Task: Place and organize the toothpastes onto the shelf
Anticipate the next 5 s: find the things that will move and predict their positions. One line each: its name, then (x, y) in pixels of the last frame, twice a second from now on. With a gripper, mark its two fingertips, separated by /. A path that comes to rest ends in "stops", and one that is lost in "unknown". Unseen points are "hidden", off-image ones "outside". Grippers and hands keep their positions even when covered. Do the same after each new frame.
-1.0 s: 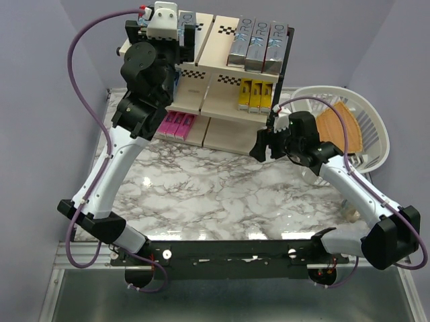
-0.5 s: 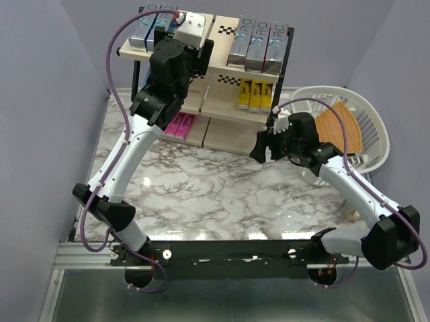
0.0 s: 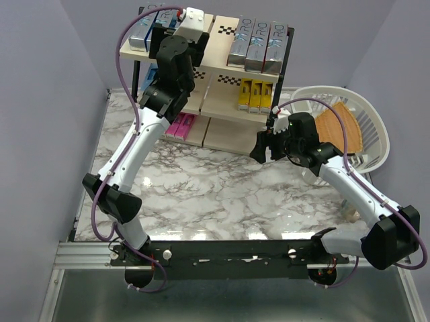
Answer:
robot's left gripper: (157, 37)/(186, 42) (155, 36)/(184, 40) (153, 36)/(181, 37) (154, 32)/(182, 34) (119, 18)/(157, 17) (92, 75)/(126, 69) (113, 57)/(146, 56) (126, 47)/(156, 49) (133, 53)/(161, 54) stops
robot's right gripper: (251, 154)/(268, 147) (251, 155)/(268, 148) (251, 155)/(268, 148) (251, 155)/(268, 148) (255, 149)/(273, 142) (301, 117)/(328, 121) (320, 107)/(349, 114) (316, 108)/(346, 114) stops

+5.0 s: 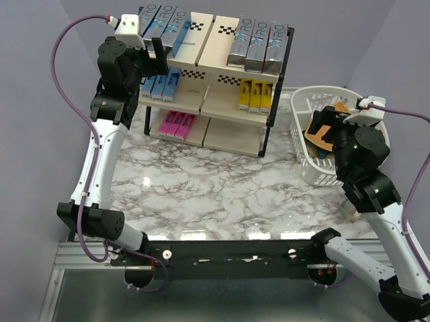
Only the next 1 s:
robot's left gripper: (136, 51)/(164, 52) (126, 56)/(155, 55) (74, 83)/(106, 71)
robot's right gripper: (317, 110)/(347, 116) (320, 111)/(350, 117) (341, 113)/(373, 121)

